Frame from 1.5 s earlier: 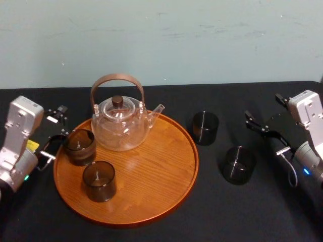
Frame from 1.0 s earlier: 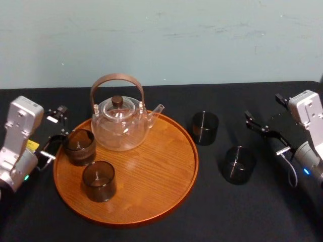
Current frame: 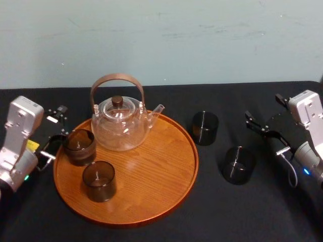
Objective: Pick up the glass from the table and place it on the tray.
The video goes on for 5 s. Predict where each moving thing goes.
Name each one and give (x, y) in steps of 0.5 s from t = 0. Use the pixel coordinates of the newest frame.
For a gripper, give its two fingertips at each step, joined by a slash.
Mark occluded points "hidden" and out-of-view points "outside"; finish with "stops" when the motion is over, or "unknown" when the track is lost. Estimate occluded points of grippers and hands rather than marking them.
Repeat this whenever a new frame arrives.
robot's right gripper: (248, 111)/(277, 96) (253, 111)/(282, 97) (253, 121)/(283, 105) (244, 141)/(273, 124) (235, 155)/(264, 138) (235, 166)/(262, 149) (232, 172)/(259, 156) (232, 173)/(259, 158) (231, 171)/(257, 157) (224, 164)/(249, 150) (221, 163)/(245, 149)

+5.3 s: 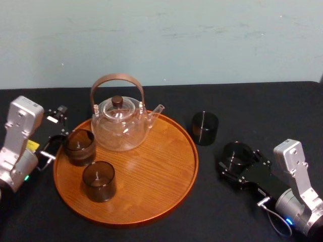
smoky glass cup: (237, 159) (226, 156) (200, 160) (173, 166) (157, 171) (150, 174) (148, 175) stops
robot's right gripper: (222, 162)/(244, 149) (218, 158)/(241, 143) (183, 165)/(204, 146) (158, 171)/(178, 151) (143, 177)/(162, 156) (135, 183)/(154, 161) (134, 186)/(154, 161) (137, 178)/(157, 153) (154, 173)/(176, 149) (204, 164)/(229, 145) (231, 145)/(258, 133)

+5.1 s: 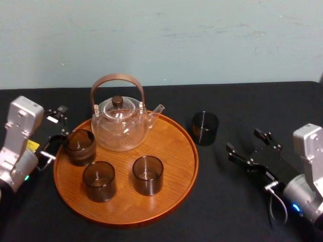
robot's right gripper: (229, 143)/(255, 130) (212, 136)/(236, 123) (199, 133)/(221, 120) (192, 125)/(213, 111) (189, 123)/(211, 109) stops

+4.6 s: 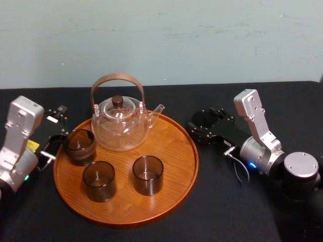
smoky glass cup: (204, 128) (204, 128) (204, 128) (204, 128) (204, 128) (204, 128) (205, 127) (208, 122) (196, 122) (185, 122) (173, 127)
robot's right gripper: (191, 122)/(210, 110) (191, 123)/(210, 110) (191, 122)/(210, 110) (191, 122)/(210, 110) (191, 122)/(210, 110) (191, 122)/(210, 110) (191, 122)/(210, 110) (194, 117)/(214, 103) (188, 113)/(208, 98) (172, 118)/(190, 102) (158, 125)/(176, 107)

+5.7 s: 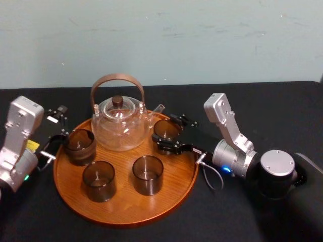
robot's right gripper: (153, 134)/(170, 117) (153, 135)/(170, 118) (153, 135)/(172, 116) (159, 122)/(179, 103) (175, 115)/(196, 96) (202, 110)/(225, 93) (226, 112)/(251, 97) (237, 119)/(263, 105) stops

